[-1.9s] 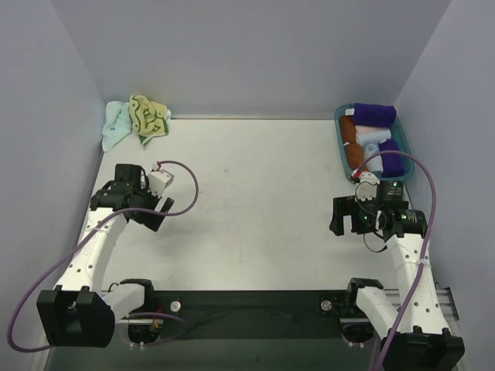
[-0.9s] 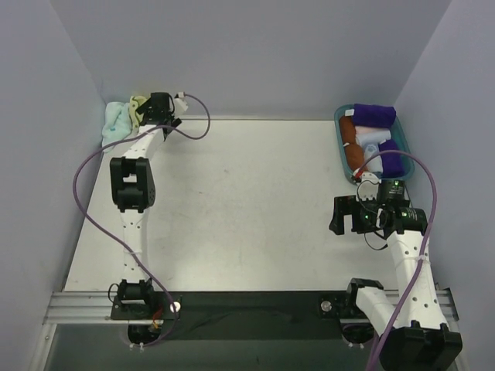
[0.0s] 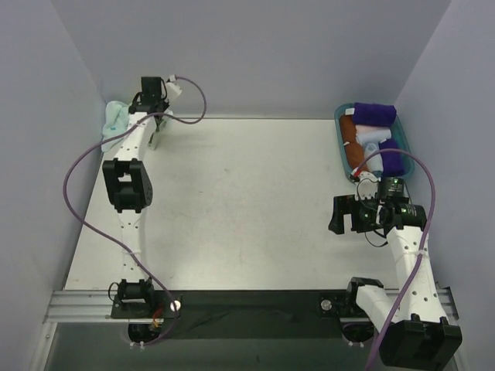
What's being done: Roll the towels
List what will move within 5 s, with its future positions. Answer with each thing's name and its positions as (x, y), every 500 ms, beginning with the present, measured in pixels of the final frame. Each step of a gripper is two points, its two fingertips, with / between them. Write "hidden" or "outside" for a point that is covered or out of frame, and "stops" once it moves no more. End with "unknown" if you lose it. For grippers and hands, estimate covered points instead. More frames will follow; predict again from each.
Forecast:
green and yellow patterned towel: (152, 122) (221, 121) (228, 212) (227, 214) (227, 214) (227, 214) (229, 214) (232, 211) (220, 215) (215, 216) (215, 216)
mint towel: (121, 124) (142, 133) stops
robot's left gripper: (147, 111)/(147, 111) (196, 91)/(196, 91) (167, 199)/(184, 206) (160, 198)/(174, 209) (166, 216)/(174, 235) (193, 215)/(193, 237) (196, 209)/(196, 213) (160, 197)/(161, 197) (149, 208)/(162, 217) (160, 227)/(164, 242) (165, 232)/(169, 250)
robot's right gripper: (329, 227)/(355, 224) (328, 222)/(353, 218) (322, 221)/(344, 216) (294, 218)/(304, 212) (284, 201)/(294, 197) (282, 208)/(287, 205) (285, 207)/(287, 207) (303, 192)/(305, 191) (305, 199)/(306, 198) (284, 192)/(294, 188) (261, 186)/(274, 181)

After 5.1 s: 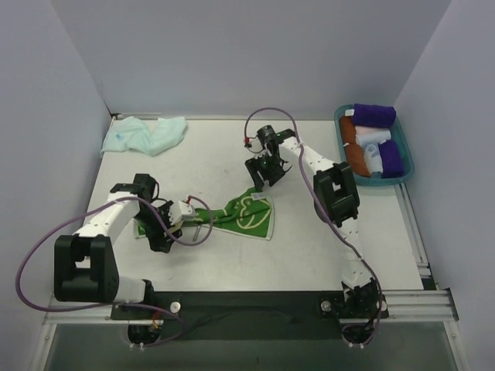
green and yellow patterned towel: (215, 216) (216, 217) (221, 219) (231, 208) (238, 206) (236, 221) (230, 213) (231, 213) (232, 214) (238, 217) (239, 218)
robot's left gripper: (165, 231)/(169, 250) (164, 232)/(167, 251) (164, 236)/(164, 236) (162, 195)/(162, 195) (158, 202)/(158, 202) (168, 199)/(168, 199) (159, 176)/(170, 178) (164, 210)/(171, 215) (169, 238)/(173, 243) (174, 240)/(178, 244) (173, 238)/(178, 245)
robot's right gripper: (258, 190)/(270, 184) (261, 189)/(263, 188) (265, 193)/(267, 192) (298, 167)/(300, 166) (325, 189)/(327, 187) (307, 190)/(309, 189) (297, 169)/(313, 165) (288, 214)/(295, 210) (299, 239)/(303, 237) (309, 245)/(312, 243) (306, 245)/(312, 241)

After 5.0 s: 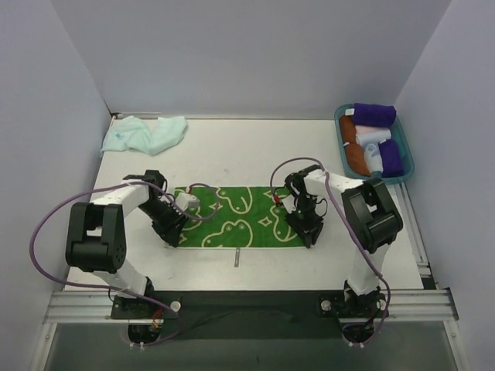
robot's left gripper: (173, 239)/(177, 245) (174, 184)/(183, 192) (171, 183)/(181, 188) (171, 182)/(181, 188) (172, 181)/(181, 186) (173, 182)/(179, 185) (175, 184)/(176, 185) (177, 183)/(177, 183) (177, 178)/(177, 178) stops
robot's right gripper: (307, 246)/(313, 243) (305, 186)/(316, 183) (304, 186)/(313, 184) (300, 188)/(307, 186) (300, 188)/(302, 187) (301, 188)/(303, 188) (301, 188)/(303, 188) (303, 182)/(305, 182) (302, 180)/(313, 177) (302, 187)/(310, 185) (303, 191)/(307, 189)

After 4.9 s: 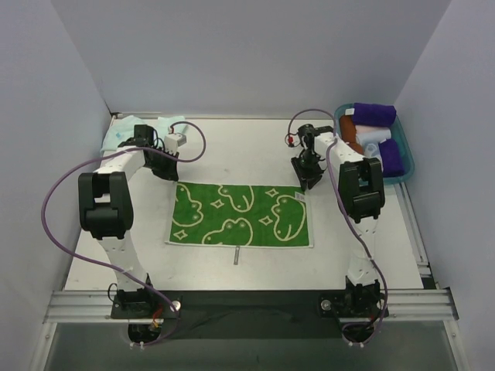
green and yellow patterned towel: (239, 216) (243, 214) (244, 212) (245, 225) (245, 225) (244, 226) (245, 228) stops
robot's left gripper: (178, 179)/(178, 179) (179, 178)/(179, 178) (174, 179)/(174, 179) (174, 213)/(174, 213) (175, 222)/(175, 222) (171, 218)/(171, 218) (177, 236)/(177, 236) (176, 239)/(176, 239) (176, 239)/(176, 239) (174, 235)/(177, 240) (175, 223)/(180, 229)
robot's right gripper: (302, 191)/(308, 189) (305, 187)/(308, 187) (309, 180)/(312, 179) (315, 207)/(317, 206) (311, 215)/(314, 214) (314, 212)/(316, 211) (313, 224)/(315, 223) (312, 224)/(314, 223) (313, 227)/(315, 226) (309, 234)/(319, 229) (303, 225)/(311, 223)

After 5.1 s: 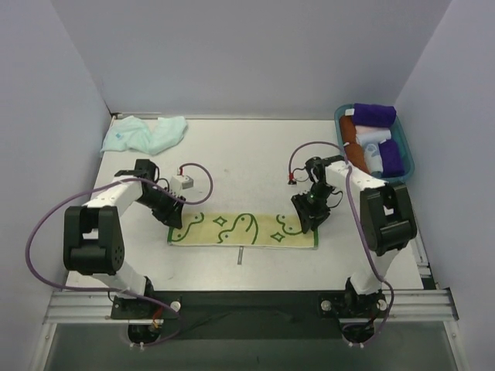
green and yellow patterned towel: (243, 230) (246, 220) (245, 216) (245, 216) (247, 215) (251, 210) (242, 213) (239, 214) (236, 215) stops
robot's left gripper: (176, 222)/(182, 226) (177, 220)/(182, 223) (177, 207)/(187, 212) (177, 208)/(187, 213) (177, 208)/(187, 213) (176, 208)/(188, 213) (174, 207)/(191, 213) (174, 207)/(191, 212) (174, 207)/(191, 212) (174, 207)/(191, 212) (180, 207)/(193, 211)
robot's right gripper: (304, 232)/(312, 229) (305, 211)/(314, 207) (311, 201)/(321, 198) (311, 215)/(318, 213) (312, 215)/(314, 214) (315, 197)/(318, 197) (279, 203)/(281, 202) (262, 208)/(264, 208) (256, 210)/(258, 209) (253, 211)/(255, 210) (250, 202)/(257, 200)

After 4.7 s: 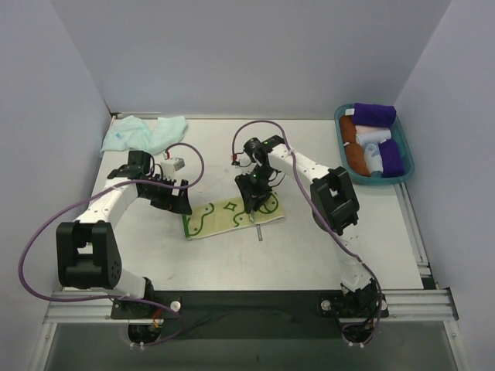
green and yellow patterned towel: (234, 215) (234, 216) (234, 215) (233, 212) (235, 211) (239, 209) (242, 208) (242, 208) (243, 209) (245, 214) (248, 211)
robot's left gripper: (174, 207)/(191, 212) (188, 210)/(194, 212) (197, 218)/(199, 219) (203, 184)/(214, 189) (200, 200)/(208, 203) (219, 181)/(226, 183) (202, 169)/(212, 176) (232, 223)/(233, 243) (239, 240)/(236, 254) (240, 257)/(240, 258) (244, 237)/(244, 238)
robot's right gripper: (247, 213)/(254, 210) (267, 190)/(271, 189) (270, 217)/(273, 217) (261, 220)/(269, 220) (270, 228)/(274, 228) (257, 244)/(265, 245) (260, 205)/(267, 207) (243, 219)/(247, 220) (244, 218)/(248, 220) (247, 228)/(252, 229) (255, 212)/(261, 213)

